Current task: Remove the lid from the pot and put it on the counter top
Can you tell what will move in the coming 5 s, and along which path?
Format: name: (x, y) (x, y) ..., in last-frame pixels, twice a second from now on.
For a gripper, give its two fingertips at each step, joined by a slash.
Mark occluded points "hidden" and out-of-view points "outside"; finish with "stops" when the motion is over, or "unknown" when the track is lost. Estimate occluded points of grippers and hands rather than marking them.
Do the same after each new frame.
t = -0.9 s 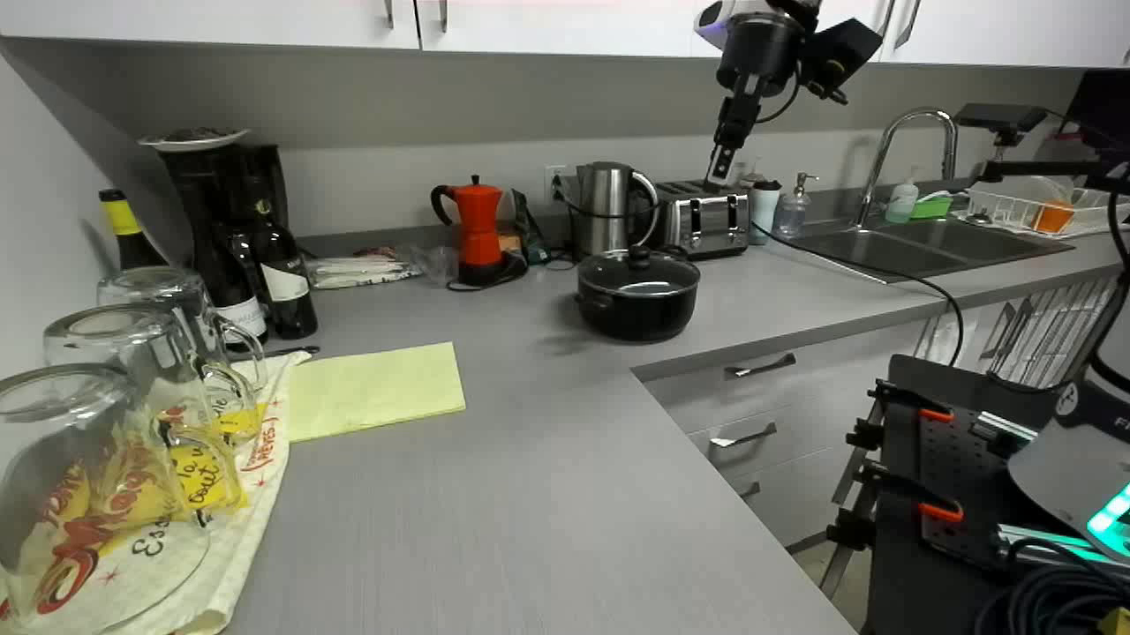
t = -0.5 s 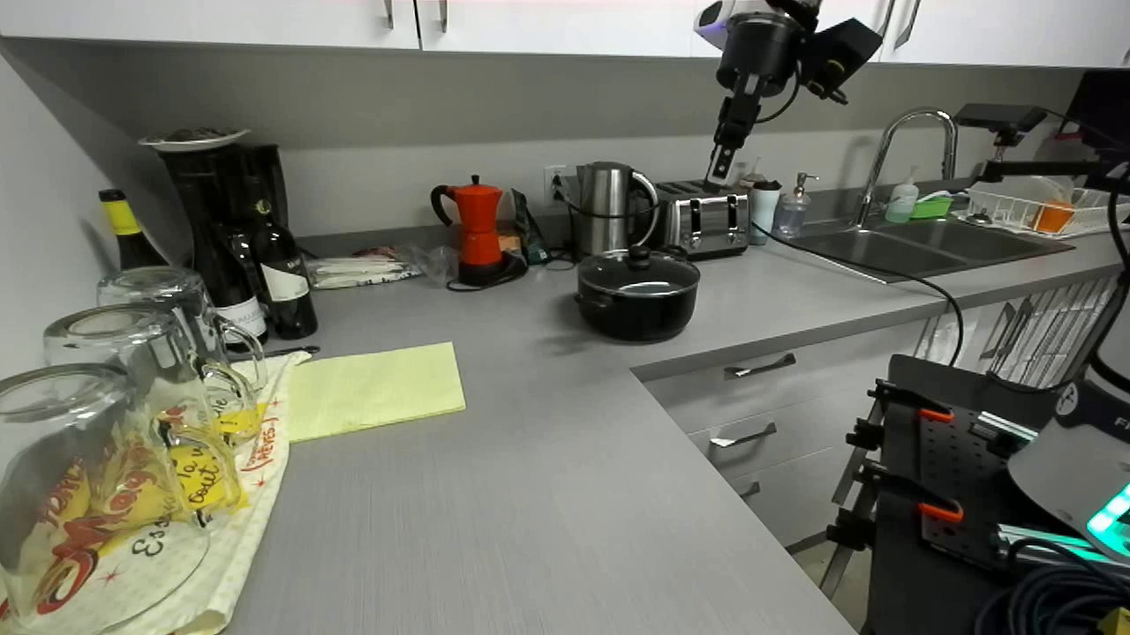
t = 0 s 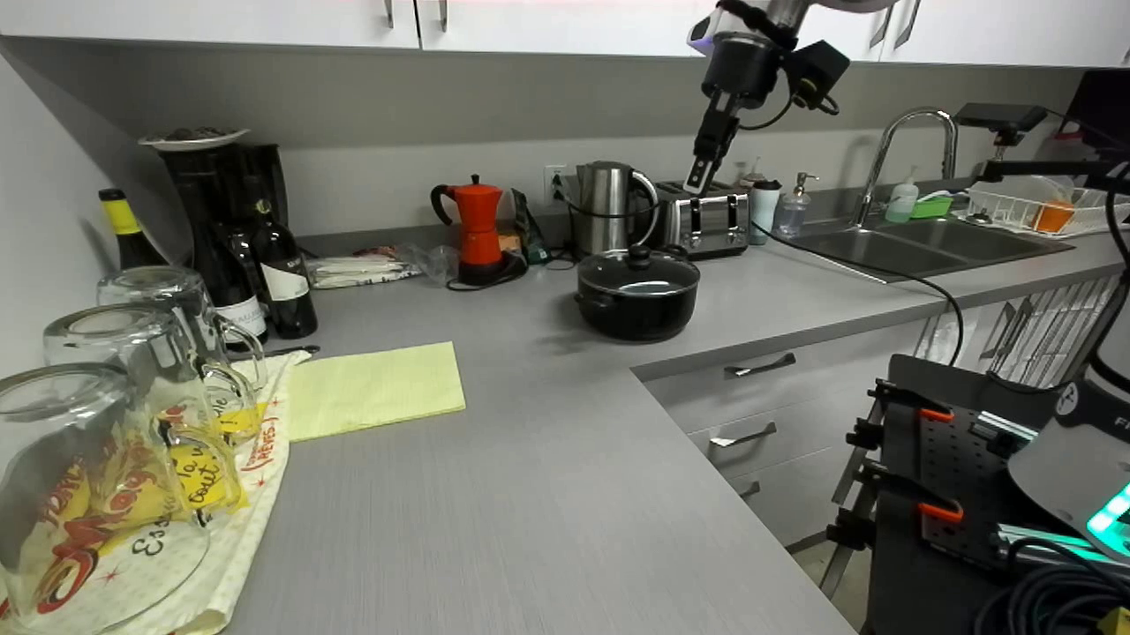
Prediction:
gripper: (696, 198)/(691, 194) (666, 203)/(641, 201) (651, 204)/(615, 203) (653, 211)/(612, 211) (665, 219)/(623, 220) (670, 237)/(628, 239) (670, 245)/(628, 249) (664, 249)/(622, 253) (652, 253)/(628, 256) (650, 253)/(628, 255) (652, 233)/(630, 235)

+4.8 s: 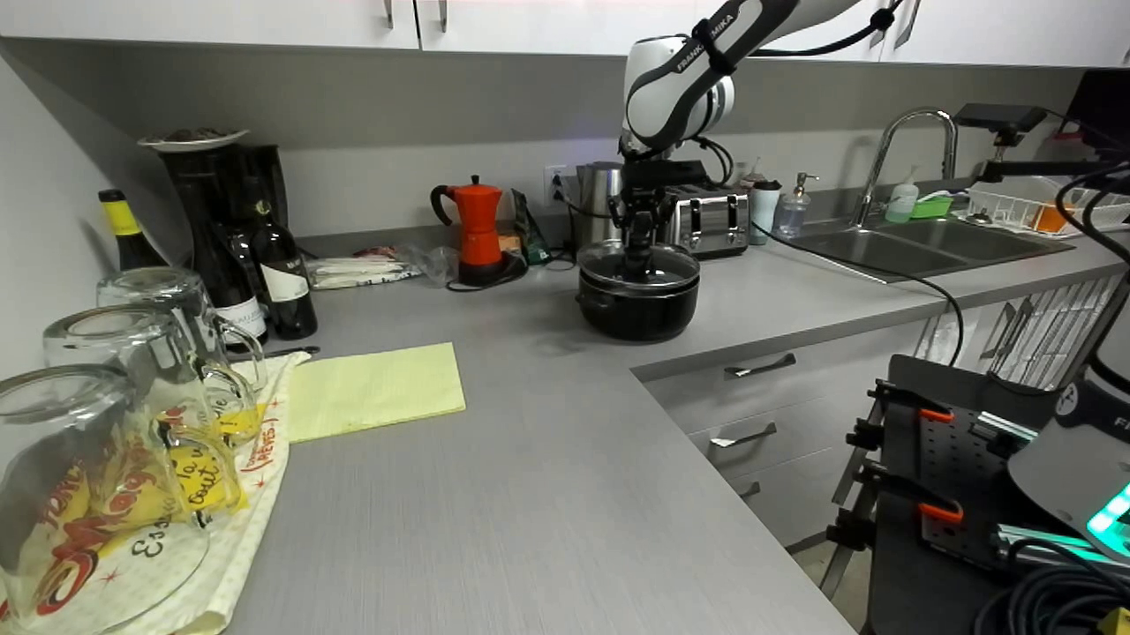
glass pot lid with black knob: (637, 263) (665, 260) (693, 257) (725, 264) (760, 277) (773, 285) (772, 290) (770, 296) (761, 300) stops
gripper: (650, 243)/(628, 245) (662, 225)/(640, 226) (699, 230)/(677, 229) (743, 249)/(720, 248) (779, 264)/(755, 261) (794, 273)/(771, 269) (788, 278)/(766, 274) (781, 281)/(761, 278) (772, 285)/(752, 282) (768, 284)/(747, 280) (771, 274)/(734, 268)

